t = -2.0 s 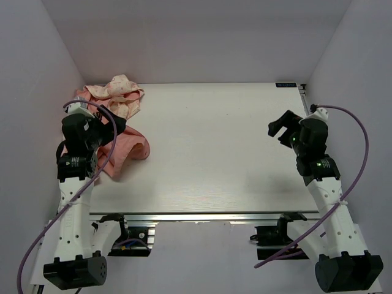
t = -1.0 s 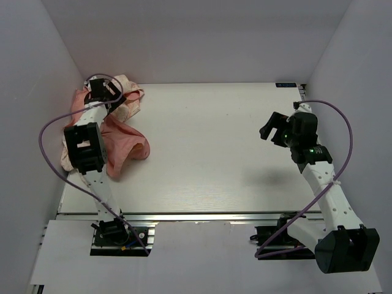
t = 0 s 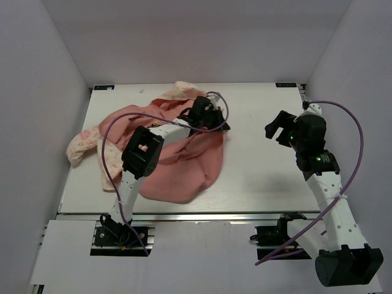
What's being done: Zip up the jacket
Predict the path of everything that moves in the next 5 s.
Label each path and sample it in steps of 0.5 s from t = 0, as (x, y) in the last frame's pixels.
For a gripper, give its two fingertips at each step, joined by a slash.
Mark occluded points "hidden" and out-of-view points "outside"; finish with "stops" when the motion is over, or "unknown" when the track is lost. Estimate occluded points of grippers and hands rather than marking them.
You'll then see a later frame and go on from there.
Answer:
pink patterned hooded jacket: (158, 145) (196, 148) (196, 148) (196, 148) (196, 148) (196, 148) (191, 147) (179, 145) stops
robot's left gripper: (228, 127)/(228, 127) (226, 132)/(240, 131) (141, 146)/(159, 137) (137, 148)/(152, 138) (150, 140)/(150, 140) (169, 137)/(169, 137) (174, 157)/(189, 155) (147, 151)/(165, 143) (154, 156)/(172, 149) (162, 159)/(178, 153) (161, 160)/(177, 154)
robot's right gripper: (267, 126)/(285, 133) (260, 141)/(278, 147) (254, 158)/(270, 166) (251, 158)/(265, 167) (255, 167)/(268, 175) (259, 171)/(259, 171) (243, 140)/(243, 140) (177, 163)/(192, 158) (202, 171)/(219, 165) (213, 177)/(227, 177) (213, 179)/(216, 179)

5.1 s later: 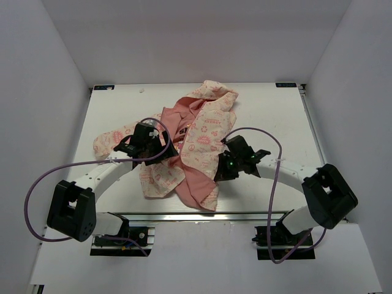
pink patterned hooded jacket: (178, 145) (178, 145) (178, 145) (178, 145) (179, 145) (178, 145) (179, 144) (183, 138) (188, 130) (187, 130) (185, 130)
robot's left gripper: (160, 160)/(177, 154) (160, 160)/(177, 154) (159, 162)/(176, 156) (158, 163)/(176, 157) (150, 162)/(168, 155) (134, 165)/(153, 156) (155, 167)/(172, 160) (160, 160)/(176, 154) (162, 151)/(178, 146) (161, 151)/(179, 148) (168, 156)/(187, 155)
robot's right gripper: (215, 179)/(215, 179) (214, 180)/(217, 180) (205, 181)/(213, 177) (207, 188)/(207, 188) (218, 174)/(218, 174) (175, 213)/(185, 203) (197, 199)/(209, 194) (223, 167)/(234, 168) (234, 159)/(249, 159) (219, 175)/(232, 170) (216, 175)/(231, 171)

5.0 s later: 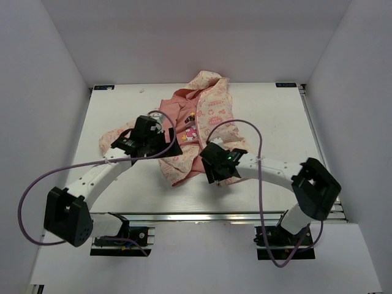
pink patterned hooded jacket: (185, 130) (185, 130) (186, 132) (187, 136) (186, 140) (186, 140) (187, 135) stops
robot's left gripper: (164, 155)/(182, 153) (181, 156)/(199, 162) (189, 158)/(189, 158) (190, 187)/(190, 187) (180, 197)/(199, 207) (185, 173)/(203, 173) (183, 155)/(199, 154) (174, 155)/(191, 155) (171, 158)/(188, 158) stops
robot's right gripper: (213, 178)/(227, 173) (228, 173)/(246, 173) (227, 173)/(245, 173) (226, 176)/(243, 176) (225, 177)/(242, 176) (223, 182)/(239, 179) (212, 176)/(227, 173) (212, 172)/(225, 169) (205, 171)/(220, 168) (214, 179)/(226, 176) (223, 193)/(237, 191)

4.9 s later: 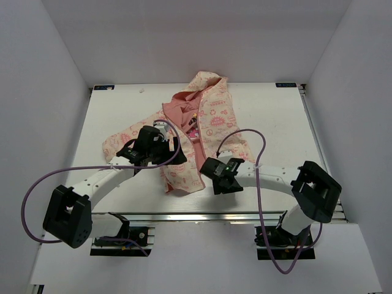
robot's left gripper: (169, 160)/(186, 159) (169, 162)/(186, 161) (171, 162)/(187, 163) (173, 162)/(190, 162) (189, 162)/(203, 163) (207, 169)/(212, 169) (214, 166)/(214, 166) (216, 165)/(216, 165) (217, 164)/(217, 164) (215, 165)/(218, 165) (187, 171)/(203, 171)
robot's right gripper: (221, 190)/(235, 188) (212, 183)/(225, 179) (212, 180)/(222, 177) (214, 181)/(214, 181) (211, 173)/(211, 173) (211, 174)/(211, 174) (209, 178)/(218, 175) (210, 178)/(220, 175) (210, 173)/(214, 172) (213, 174)/(213, 174) (219, 180)/(219, 180)

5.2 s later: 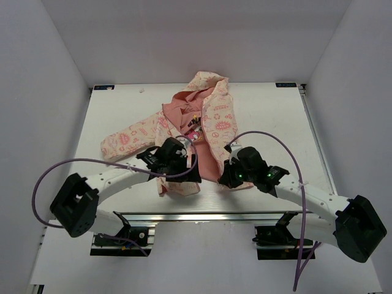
pink patterned hooded jacket: (184, 135) (184, 135) (184, 135) (184, 135) (184, 135) (184, 135) (184, 137) (184, 143) stops
robot's left gripper: (183, 181)/(200, 180) (178, 185)/(196, 183) (179, 186)/(196, 185) (179, 186)/(196, 185) (178, 188)/(195, 186) (186, 187)/(186, 187) (194, 176)/(194, 176) (200, 168)/(200, 168) stops
robot's right gripper: (220, 181)/(220, 181) (220, 181)/(220, 181) (222, 179)/(222, 179) (223, 180)/(223, 180) (223, 180)/(223, 180) (223, 180)/(223, 180) (220, 182)/(220, 182) (209, 177)/(209, 177) stops

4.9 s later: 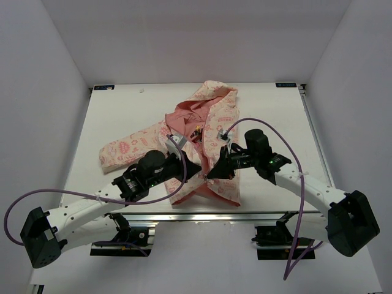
robot's left gripper: (201, 167)/(201, 167) (202, 167)/(202, 167) (202, 167)/(202, 167) (202, 170)/(202, 170) (198, 173)/(207, 178) (197, 172)/(206, 177) (198, 177)/(204, 180) (203, 177)/(204, 178) stops

